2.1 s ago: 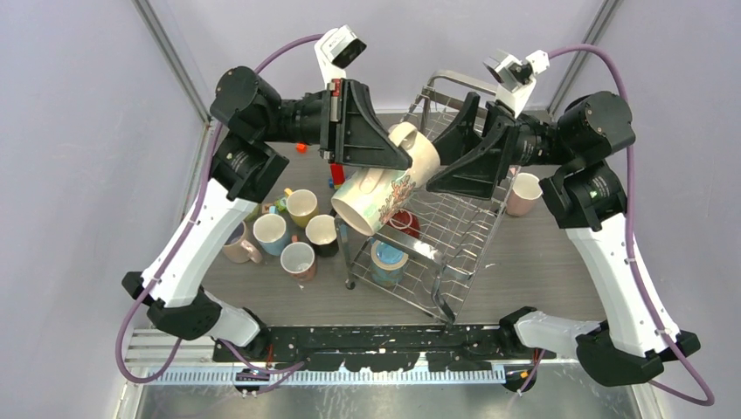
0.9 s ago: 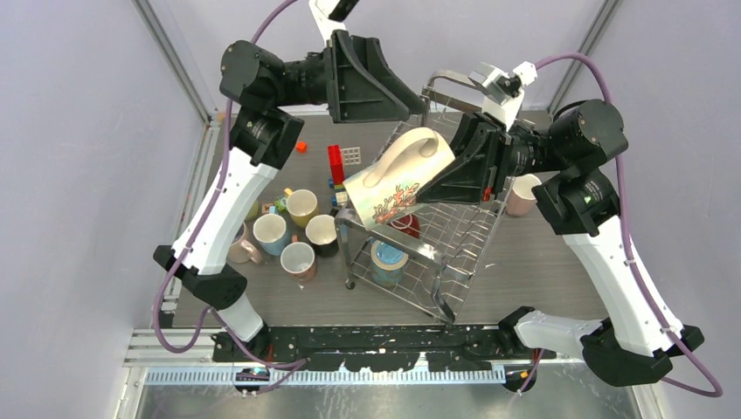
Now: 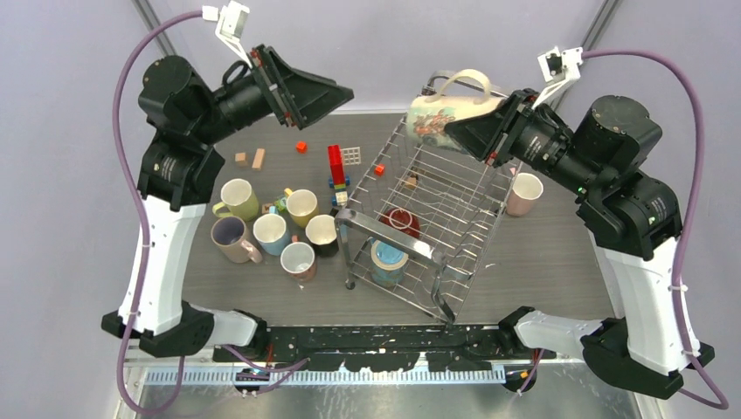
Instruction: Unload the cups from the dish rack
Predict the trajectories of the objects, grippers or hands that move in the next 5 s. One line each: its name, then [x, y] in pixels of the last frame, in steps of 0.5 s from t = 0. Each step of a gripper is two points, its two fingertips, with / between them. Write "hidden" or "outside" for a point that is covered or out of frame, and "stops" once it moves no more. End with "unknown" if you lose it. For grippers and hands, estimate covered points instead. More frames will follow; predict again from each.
cream floral mug: [454, 117] [537, 96] hidden hidden [575, 220] [564, 229] [558, 235] stops
robot's left gripper: [337, 82]/[353, 89] [333, 126]/[352, 135] [336, 139]/[353, 150] [329, 138]/[351, 148] [316, 140]/[344, 146] [314, 142]/[344, 148] [313, 160]/[343, 164] [317, 175]/[346, 177] [330, 185]/[356, 185] [336, 195]/[361, 193] [356, 214]/[383, 217]
robot's right gripper: [449, 124]/[454, 123] [525, 104]/[532, 106] [577, 96]/[585, 99] [587, 134]/[593, 137] [571, 201]/[576, 205] [559, 210]/[563, 214] [551, 221]/[555, 225] [549, 223]/[553, 227] [547, 212]/[563, 228] [549, 189]/[574, 220] [543, 185]/[568, 216]

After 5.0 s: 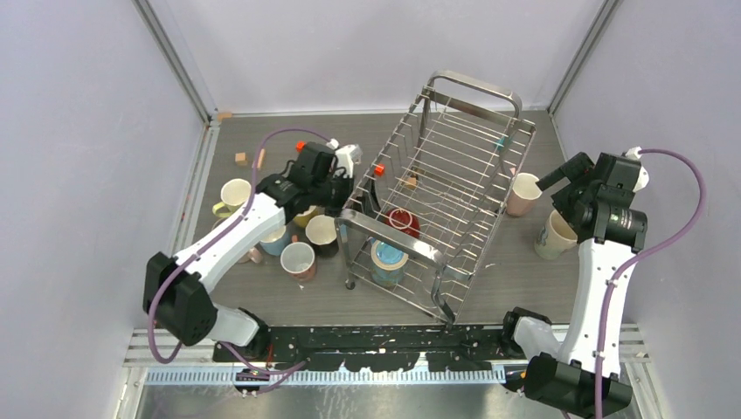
red mug with white interior: [401, 226] [401, 226] [405, 226] [410, 226] [414, 227] [423, 226] [430, 225] [434, 224] [437, 223] [445, 223] [450, 221]
robot's left gripper: [357, 215]/[384, 218] [375, 216]/[404, 223] [374, 221]/[402, 228] [380, 227]/[403, 231] [392, 230]/[410, 231] [402, 231]/[416, 231] [410, 223]/[422, 223] [421, 217]/[431, 216] [424, 216]/[433, 215] [432, 222]/[440, 220] [434, 224]/[443, 222]
robot's right gripper: [543, 184]/[568, 216] [545, 176]/[570, 207] [535, 195]/[560, 227] [505, 217]/[519, 239] [463, 230]/[475, 240] [440, 241]/[453, 248] [448, 234]/[460, 240] [448, 240]/[460, 246] stops

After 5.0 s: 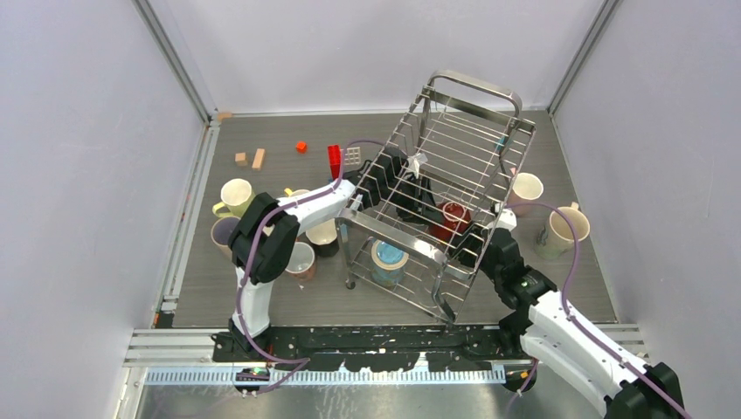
red mug with white interior: [450, 221] [464, 225] [469, 226] [467, 226] [466, 223] [468, 224] [482, 222] [502, 222] [524, 222] [562, 217] [574, 175]
robot's left gripper: [434, 224]/[443, 222] [432, 222]/[441, 219] [416, 207]/[424, 204] [415, 205]/[423, 202] [413, 205]/[422, 202] [411, 202]/[419, 199] [406, 202]/[414, 199] [394, 190]/[402, 186] [374, 171]/[382, 167] [357, 141]/[369, 134] [342, 108]/[365, 102]
robot's right gripper: [448, 242]/[458, 245] [457, 243]/[462, 245] [456, 242]/[460, 244] [447, 240]/[451, 241] [440, 235]/[449, 238] [443, 236]/[447, 237] [450, 231]/[453, 232] [462, 233]/[465, 234] [483, 233]/[487, 234] [517, 226]/[521, 227] [523, 193]/[526, 194]

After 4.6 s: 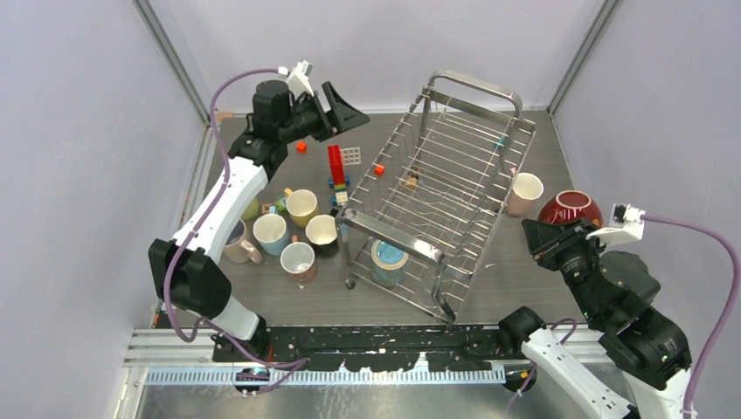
red mug with white interior: [570, 215] [575, 165] [532, 121] [469, 83] [451, 66] [431, 68] [430, 73] [430, 78] [428, 81] stops
robot's left gripper: [351, 126]/[368, 118] [338, 100]/[362, 96] [334, 91]/[363, 101] [364, 104]/[397, 130] [385, 84]/[418, 114] [391, 69]/[421, 96] [402, 70]/[419, 91] [403, 67]/[421, 89] [406, 69]/[418, 82] [409, 69]/[411, 71] [407, 75]/[409, 76]
robot's right gripper: [525, 219]/[528, 221] [525, 171]/[528, 173] [480, 117]/[483, 120] [444, 77]/[444, 80] [436, 57]/[434, 61] [424, 55]/[422, 60] [429, 66]/[426, 70] [430, 67]/[426, 71] [429, 69]/[425, 73] [425, 70]/[421, 74] [459, 57]/[430, 86]

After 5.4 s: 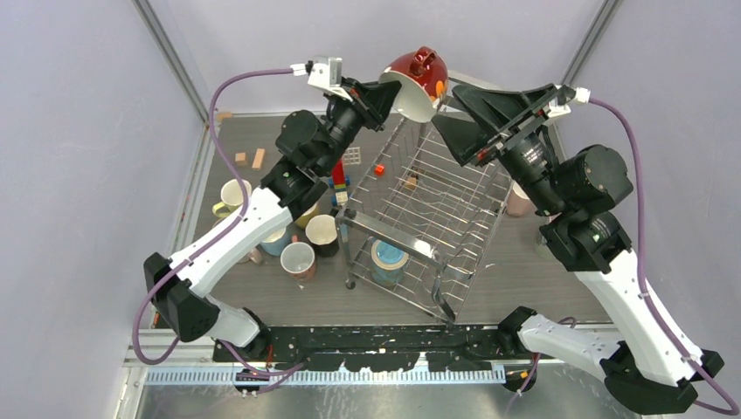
red mug with white interior: [415, 85] [357, 84] [299, 112] [254, 177] [238, 229] [243, 251] [252, 264] [261, 277] stops
robot's left gripper: [394, 79]/[395, 80] [343, 70]/[345, 70] [265, 114]/[267, 113] [222, 192]/[225, 191] [217, 255]/[218, 253] [237, 278]/[237, 275] [247, 296]/[248, 294] [256, 307]/[257, 305] [261, 304]/[262, 297] [255, 307]/[260, 279] [236, 255]/[253, 219]
robot's right gripper: [455, 88]/[436, 115] [485, 127]/[473, 142] [497, 166]/[502, 171] [494, 187]/[510, 191] [486, 200]/[506, 203] [482, 208]/[504, 212] [473, 214]/[497, 219] [477, 215]/[502, 221] [479, 215]/[503, 221] [480, 216]/[504, 221] [491, 217]/[514, 223]

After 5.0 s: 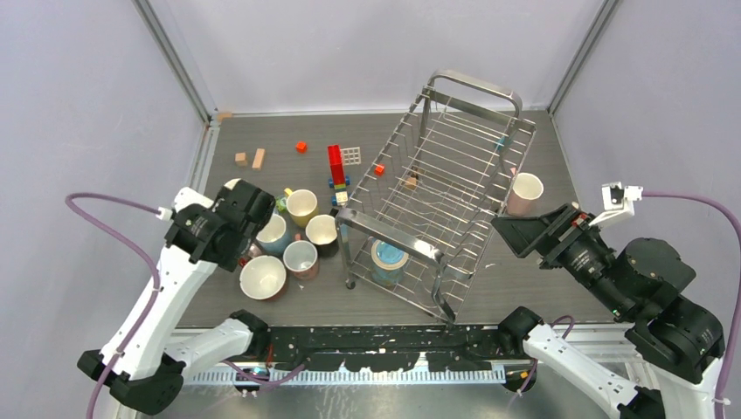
blue patterned mug: [389, 260] [389, 260] [389, 260] [389, 260] [389, 260] [389, 260] [389, 260] [391, 261] [392, 258] [396, 247] [401, 237]
robot's left gripper: [233, 252]/[253, 217] [255, 204]/[292, 187] [310, 183]/[343, 180] [341, 210]/[366, 208] [352, 234]/[373, 232] [363, 251]/[382, 250] [366, 256]/[384, 255] [376, 257]/[388, 256] [377, 251]/[389, 249] [383, 240]/[395, 238] [386, 229]/[398, 227]
robot's right gripper: [493, 217]/[516, 223] [514, 221]/[540, 232] [493, 242]/[520, 260] [454, 246]/[474, 265] [422, 246]/[439, 262] [405, 250]/[420, 264] [401, 253]/[415, 267] [399, 254]/[411, 265] [401, 246]/[412, 256] [403, 228]/[415, 236] [407, 218]/[420, 228]

